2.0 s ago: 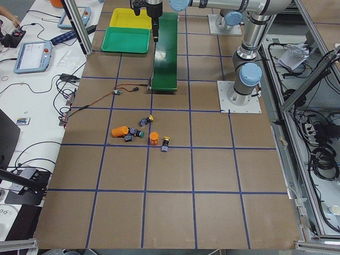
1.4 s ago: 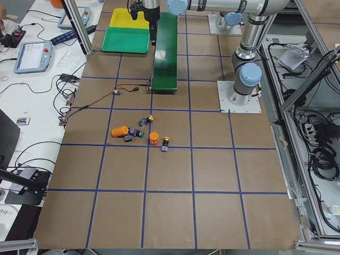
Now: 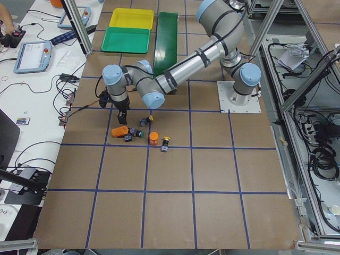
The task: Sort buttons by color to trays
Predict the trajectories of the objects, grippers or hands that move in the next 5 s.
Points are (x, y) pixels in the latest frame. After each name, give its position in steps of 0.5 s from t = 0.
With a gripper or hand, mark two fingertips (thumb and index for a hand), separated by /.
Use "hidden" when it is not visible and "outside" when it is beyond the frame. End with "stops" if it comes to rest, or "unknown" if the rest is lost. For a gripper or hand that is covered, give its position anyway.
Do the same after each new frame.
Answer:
orange cylinder: (120, 131) (120, 131) (120, 131) (122, 127) (130, 113) (139, 98) (148, 87) (158, 77) (165, 71) stops
person's hand: (8, 33)/(12, 33) outside outside outside outside (16, 27)/(19, 27) stops
robot's left gripper: (127, 123)/(129, 110) (117, 133)/(121, 120) (118, 137)/(122, 124) (121, 132)/(123, 125) (128, 122)/(128, 115) (140, 102)/(141, 95) (151, 84)/(156, 78) (158, 75)/(164, 71) (163, 75)/(170, 72) (162, 74)/(171, 70) (155, 76)/(166, 68)

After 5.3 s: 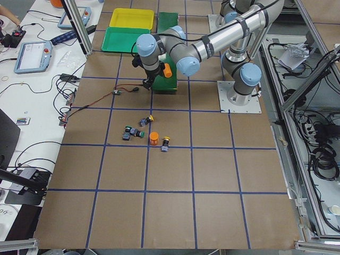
orange cylinder: (167, 70) hidden (167, 65) (167, 64) (167, 62) (167, 61) (167, 59) (167, 57) (167, 55) hidden hidden
orange cylinder with white print: (154, 139) (154, 139) (154, 139) (154, 139) (154, 139) (154, 139) (154, 139) (154, 139) (154, 139) (154, 120) (156, 96)
robot's left gripper: (152, 86)/(161, 75) (147, 115)/(154, 101) (143, 136)/(148, 121) (140, 147)/(145, 131) (142, 149)/(145, 133) (146, 155)/(148, 139) (151, 148)/(153, 132) (155, 146)/(156, 130) (156, 144)/(156, 134) (155, 129)/(155, 121) (160, 92)/(161, 85)

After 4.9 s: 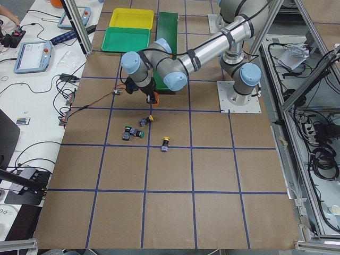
orange cylinder: hidden hidden (168, 49) (168, 47) (168, 46) (168, 44) (168, 43) (168, 41) (168, 39) (168, 38) (168, 36)
orange cylinder with white print: (155, 99) (160, 89) (164, 78) (165, 75) (165, 74) (165, 73) (165, 71) (165, 69) (165, 67) (165, 65) (165, 63)
person's hand: (16, 27)/(19, 27) (18, 24)/(21, 24) (19, 22)/(22, 22) (17, 23)/(20, 24) (15, 26)/(18, 27) (13, 28)/(16, 29) (12, 28)/(13, 30) (11, 29)/(11, 32) (13, 29)/(14, 31) stops
robot's left gripper: (157, 100)/(157, 93) (166, 81)/(166, 75) (168, 79)/(167, 73) (167, 79)/(167, 73) (161, 75)/(161, 64) (154, 81)/(152, 68) (149, 109)/(145, 96) (146, 127)/(140, 114) (143, 139)/(137, 125) (144, 141)/(139, 128) (142, 143)/(142, 129)

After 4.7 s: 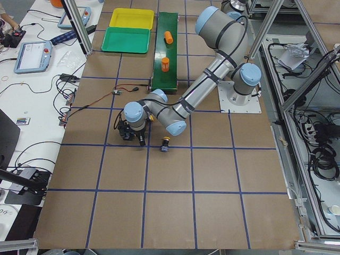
orange cylinder: (168, 37) (168, 36) (168, 34) (168, 33) (168, 32) (169, 30) (169, 29) (169, 27) (169, 26) (169, 24) (169, 23)
orange cylinder with white print: (165, 64) (165, 63) (165, 61) (165, 59) (166, 58) hidden hidden hidden hidden hidden (166, 47)
green push button: (137, 133) (137, 133) (137, 133) (139, 129) (141, 125) (151, 102) (160, 80) (162, 77) (162, 74) (162, 71) (162, 69)
person's hand: (13, 29)/(15, 30) (13, 28)/(13, 31) (12, 28)/(10, 31) (11, 28)/(9, 30) (10, 27)/(7, 30) (9, 27)/(6, 28) (9, 26)/(6, 28) (9, 27)/(6, 29) stops
robot's left gripper: (143, 142)/(140, 128) (142, 144)/(143, 129) (140, 143)/(144, 129) (141, 139)/(144, 132) (145, 130)/(147, 124) (158, 106)/(158, 100) (166, 82)/(165, 76) (167, 79)/(166, 73) (164, 79)/(161, 67) (148, 90)/(144, 77) (135, 121)/(132, 108)

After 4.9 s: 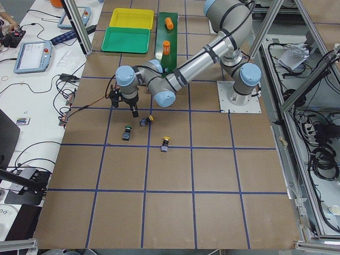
orange cylinder: (169, 23) (169, 22) (169, 21) (169, 19) (169, 18) (169, 17) (170, 15) (170, 14) (170, 13) (170, 11) (170, 10)
orange cylinder with white print: (166, 47) (166, 46) (166, 44) (166, 42) (166, 41) (167, 39) (167, 38) (167, 36) (167, 35) (167, 34) hidden
green push button: (162, 70) (162, 68) (162, 66) (162, 65) (162, 63) (162, 61) (162, 60) (162, 58) (162, 56) (163, 55) hidden
yellow push button: (146, 121) (146, 121) (146, 121) (146, 121) (146, 121) (146, 121) (146, 121) (146, 121) (146, 121) (147, 112) (149, 88)
robot's left gripper: (137, 114)/(133, 101) (133, 133)/(130, 119) (133, 135)/(129, 122) (134, 136)/(129, 124) (135, 137)/(130, 124) (136, 136)/(131, 124) (139, 133)/(134, 120) (148, 130)/(143, 118) (147, 126)/(145, 120) (147, 117)/(145, 113) (148, 87)/(148, 82)

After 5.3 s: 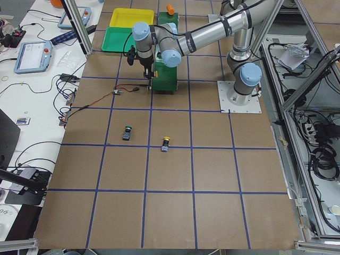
yellow push button: (151, 74) (154, 70) (157, 66) (160, 65) (162, 67) (164, 67) hidden hidden (164, 61) (164, 59) (165, 58)
robot's left gripper: (151, 76)/(152, 72) (156, 69)/(156, 65) (157, 68)/(157, 64) (160, 70)/(161, 66) (162, 74)/(163, 66) (156, 72)/(157, 61) (153, 98)/(153, 85) (132, 121)/(137, 107) (114, 133)/(124, 121) (115, 137)/(125, 125) (121, 137)/(125, 123)
robot's right gripper: outside outside outside outside outside outside outside outside (172, 3)/outside (166, 15)/(168, 8) (163, 29)/(164, 22)

